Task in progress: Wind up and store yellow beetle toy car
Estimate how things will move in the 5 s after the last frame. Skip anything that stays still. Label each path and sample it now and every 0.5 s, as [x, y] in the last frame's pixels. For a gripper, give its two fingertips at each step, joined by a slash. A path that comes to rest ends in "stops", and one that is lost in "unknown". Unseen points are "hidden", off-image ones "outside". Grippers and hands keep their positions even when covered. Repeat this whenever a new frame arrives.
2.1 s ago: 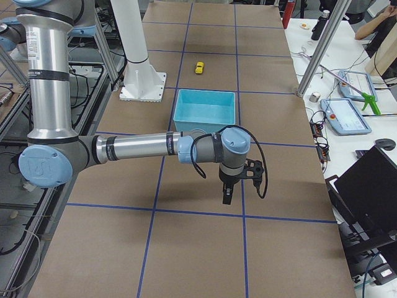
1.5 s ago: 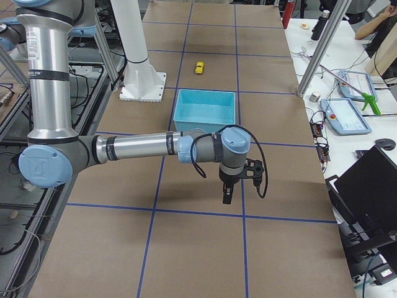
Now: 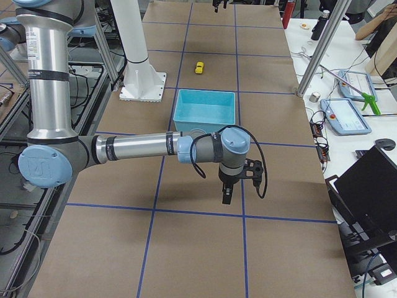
robot's left gripper: [225, 9]/[217, 13] [219, 29]/[208, 31] [215, 45]/[202, 46] [214, 55]/[201, 55] [206, 63]/[193, 62] [205, 65]/[192, 65] [204, 69]/[192, 68] [204, 71]/[192, 70] [204, 71]/[193, 70] stops

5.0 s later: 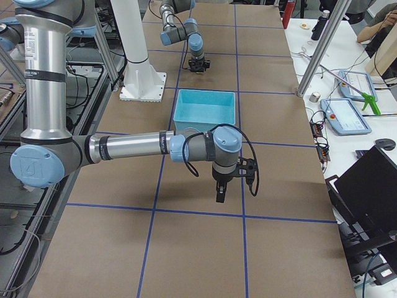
yellow beetle toy car: hidden hidden hidden hidden hidden hidden [205, 63] [211, 55] [217, 46] stops
robot's left gripper: [206, 71]/[196, 70] [205, 71]/[196, 71] [205, 71]/[196, 71] [205, 71]/[196, 71] [205, 71]/[196, 71] [204, 71]/[196, 71] [209, 66]/[202, 66] [218, 52]/[211, 53] [221, 50]/[214, 50] [218, 51]/[211, 50] [219, 53]/[213, 52]

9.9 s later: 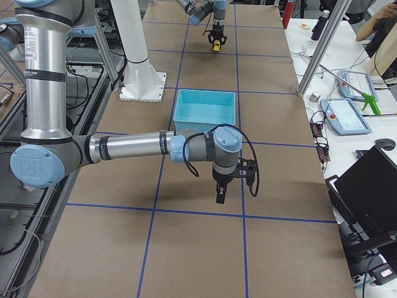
yellow beetle toy car: [216, 46] [216, 45] [216, 45] [216, 44] [216, 43] [216, 42] [215, 41] stops
robot's left gripper: [220, 50]/[214, 49] [220, 49]/[214, 48] [220, 49]/[214, 48] [219, 48]/[213, 47] [220, 47]/[213, 46] [219, 46]/[213, 45] [219, 45]/[213, 44] stops

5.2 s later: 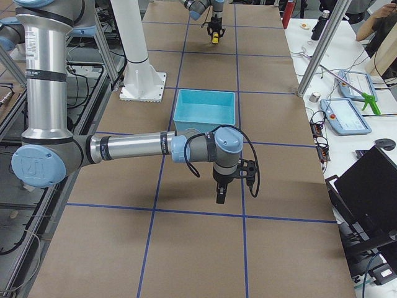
yellow beetle toy car: [215, 38] [215, 37] [215, 37] [215, 36] [216, 36] [210, 50] [204, 66] [195, 83] [192, 91] stops
robot's left gripper: [218, 42]/[213, 41] [218, 42]/[213, 41] [219, 41]/[213, 40] [219, 41]/[213, 40] [219, 41]/[213, 40] [222, 39]/[213, 37] [227, 29]/[217, 29] [229, 22]/[219, 24] [229, 9]/[222, 13] outside/[225, 4] outside/[223, 1]
robot's right gripper: [222, 181]/[220, 202] [222, 181]/[220, 202] [222, 181]/[220, 202] [222, 181]/[220, 202] [222, 181]/[220, 202] [222, 181]/[220, 202] [222, 181]/[220, 201] [222, 181]/[220, 201] [223, 181]/[221, 201] [224, 181]/[222, 202] [231, 176]/[230, 196]

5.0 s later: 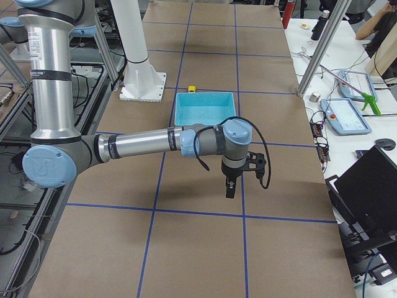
robot's right gripper: [230, 177]/[229, 197] [242, 147]/[243, 166] [232, 101]/[235, 116] [213, 74]/[223, 85] [201, 74]/[215, 80] [194, 74]/[209, 77] [182, 79]/[196, 81] [181, 83]/[195, 83] [185, 85]/[199, 84] [185, 87]/[199, 86] [186, 89]/[199, 88]

